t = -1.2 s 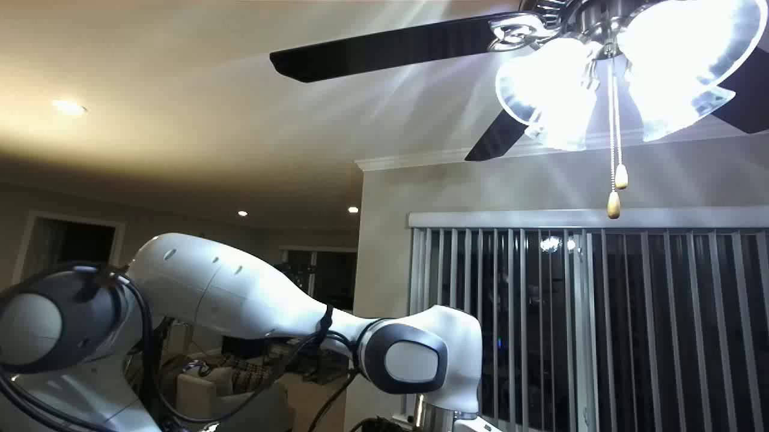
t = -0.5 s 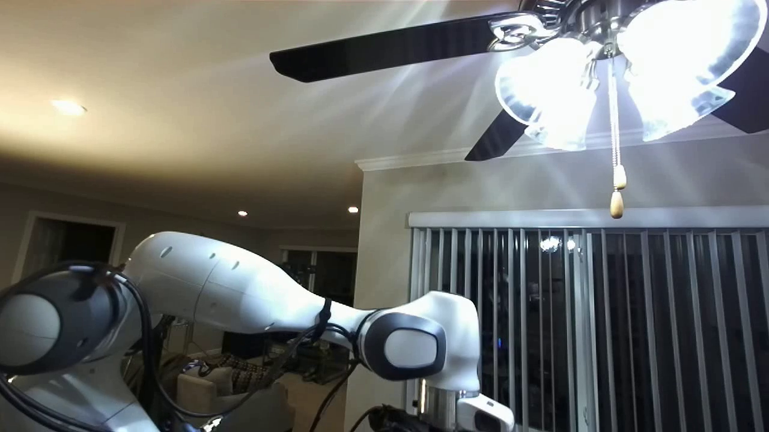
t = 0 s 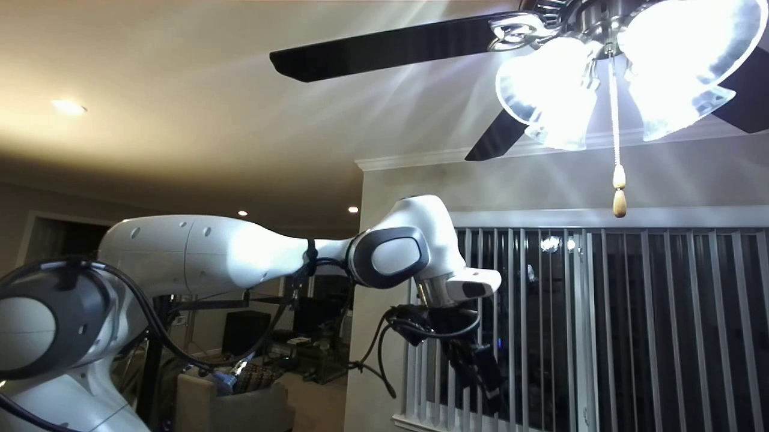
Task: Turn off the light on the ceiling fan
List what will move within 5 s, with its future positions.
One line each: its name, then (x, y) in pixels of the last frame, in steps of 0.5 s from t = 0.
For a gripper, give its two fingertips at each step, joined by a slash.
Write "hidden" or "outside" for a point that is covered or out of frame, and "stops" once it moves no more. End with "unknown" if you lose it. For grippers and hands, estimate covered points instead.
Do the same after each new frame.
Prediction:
gripper: (495, 412)/(468, 390) (511, 374)/(488, 353) (522, 335)/(496, 320) (566, 252)/(535, 250) (630, 190)/(593, 205) (660, 171)/(620, 191) (663, 180)/(628, 196) (649, 190)/(633, 196) (642, 191)/(639, 192) (641, 203)/(638, 204) (642, 207)/(632, 210)

